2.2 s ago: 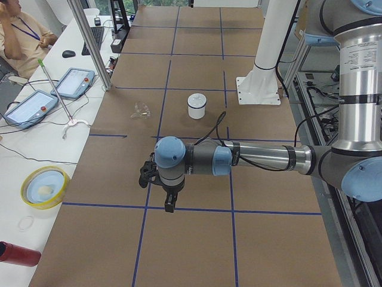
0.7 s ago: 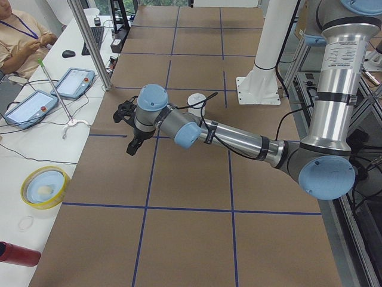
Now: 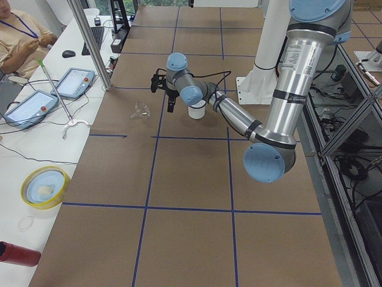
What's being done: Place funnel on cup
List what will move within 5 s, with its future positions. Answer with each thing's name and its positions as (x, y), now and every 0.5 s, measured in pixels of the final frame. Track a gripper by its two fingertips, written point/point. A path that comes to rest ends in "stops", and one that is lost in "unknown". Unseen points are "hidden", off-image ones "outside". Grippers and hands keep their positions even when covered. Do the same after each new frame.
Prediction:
white round lid: (197, 100) (197, 100) (197, 100) (197, 100) (197, 100) (197, 100) (197, 100) (197, 100) (196, 99) (193, 98) (195, 119)
robot's left gripper: (170, 113)/(173, 99) (189, 102)/(188, 89) (198, 103)/(195, 91) (199, 101)/(196, 91) (198, 95)/(198, 94) (198, 96)/(197, 93) (198, 100)/(196, 92) (198, 101)/(196, 93) (198, 100)/(197, 96) (194, 97)/(194, 93) (196, 118)/(197, 113)

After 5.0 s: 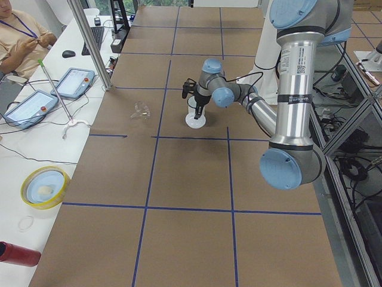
white round lid: (195, 120) (199, 124) (204, 128) stops
robot's left gripper: (196, 119)/(197, 114) (203, 129)/(204, 125) (206, 130)/(207, 125) (204, 130)/(206, 119) (182, 110)/(179, 96) (163, 99)/(154, 86) (155, 104)/(144, 95) (145, 107)/(133, 97) (141, 108)/(129, 98) (138, 107)/(132, 101) (136, 105)/(136, 105)

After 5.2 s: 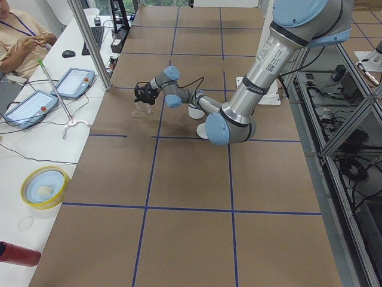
clear funnel: (141, 109) (154, 93) (166, 76) (177, 73) (189, 84) (195, 92) (196, 97) stops
robot's left gripper: (136, 102)/(136, 101) (141, 78)/(140, 77) (159, 64)/(159, 63) (174, 64)/(174, 64) (188, 76)/(188, 75) (196, 88)/(196, 88) (197, 92)/(197, 92) (199, 94)/(199, 93) (199, 97)/(199, 93) (188, 92)/(189, 82) (169, 118)/(175, 106)

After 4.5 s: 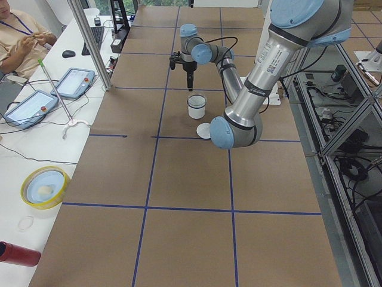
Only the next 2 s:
robot's left gripper: (190, 92)/(191, 81) (170, 116)/(176, 103) (162, 170)/(171, 155) (175, 212)/(184, 192) (180, 221)/(188, 199)

